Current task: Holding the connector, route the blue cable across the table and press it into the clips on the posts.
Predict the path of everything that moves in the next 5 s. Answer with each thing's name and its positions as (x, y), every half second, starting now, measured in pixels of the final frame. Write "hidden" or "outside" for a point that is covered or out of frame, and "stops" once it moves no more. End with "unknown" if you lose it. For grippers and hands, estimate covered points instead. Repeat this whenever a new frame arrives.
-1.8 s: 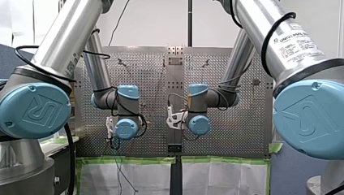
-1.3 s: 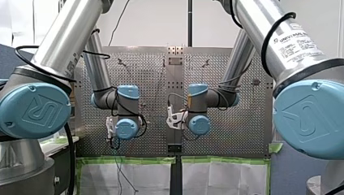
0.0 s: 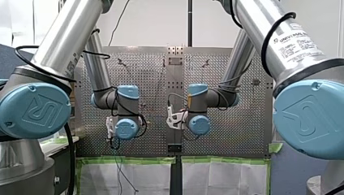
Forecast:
blue cable with connector: (128, 152) (128, 152) (128, 152) (128, 152) (128, 152) (128, 152) (127, 151) (126, 150) (124, 147) (123, 142) (122, 136)
robot's left gripper: (140, 118) (140, 118) (140, 118) (140, 118) (140, 118) (140, 118) (135, 117) (135, 117) (131, 112) (127, 97) (124, 84)
robot's right gripper: (184, 116) (184, 116) (184, 116) (184, 116) (184, 116) (184, 116) (187, 121) (190, 127) (184, 117) (177, 95) (168, 87)

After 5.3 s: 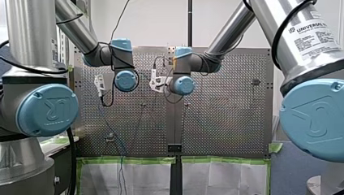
blue cable with connector: (121, 133) (120, 129) (119, 126) (117, 125) (116, 123) (115, 123) stops
robot's left gripper: (124, 76) (119, 75) (110, 70) (110, 70) (109, 66) (110, 63) (111, 67) (111, 64) (108, 68) (104, 74) (108, 74)
robot's right gripper: (162, 86) (156, 78) (153, 71) (152, 64) (151, 63) (150, 59) (152, 59) (154, 56) (154, 55) (152, 63) (152, 68)

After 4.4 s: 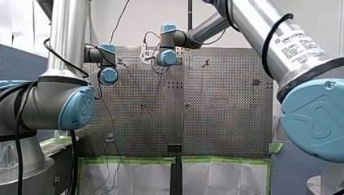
robot's left gripper: (104, 73) (107, 74) (113, 67) (121, 59) (126, 61) (129, 62) (130, 66) (130, 68) (129, 76) (127, 89) (129, 100)
robot's right gripper: (152, 61) (152, 67) (153, 72) (153, 71) (153, 71) (154, 71) (155, 72) (156, 72) (157, 78) (161, 91) (162, 98)

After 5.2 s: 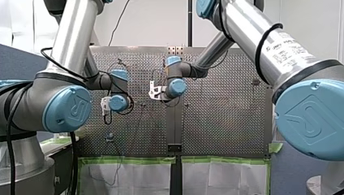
robot's left gripper: (129, 101) (131, 101) (131, 102) (132, 107) (131, 102) (131, 105) (130, 111) (130, 111) (131, 103) (138, 98) (149, 103)
robot's right gripper: (162, 99) (165, 105) (166, 104) (168, 104) (170, 103) (172, 102) (173, 102) (173, 102) (172, 103) (174, 104) (175, 103)

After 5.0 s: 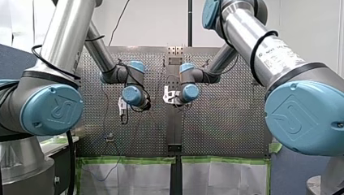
blue cable with connector: (115, 123) (115, 123) (115, 123) (115, 123) (115, 123) (115, 120) (115, 114) (115, 109) (115, 107) (116, 106) (117, 104)
robot's left gripper: (149, 103) (156, 100) (157, 102) (157, 109) (156, 108) (156, 96) (155, 85) (154, 71) (153, 63) (154, 65) (155, 67)
robot's right gripper: (175, 103) (175, 102) (175, 99) (175, 99) (175, 99) (176, 89) (176, 72) (176, 60) (177, 59) (179, 59) (183, 60)

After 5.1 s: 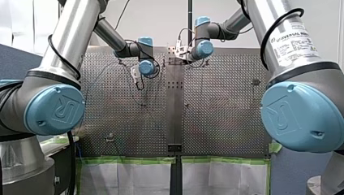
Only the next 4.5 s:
robot's left gripper: (155, 67) (155, 69) (155, 69) (156, 66) (162, 57) (169, 53) (172, 56) (174, 54) (177, 60) (177, 62)
robot's right gripper: (184, 60) (188, 61) (190, 61) (192, 61) (192, 58) (193, 55) stops

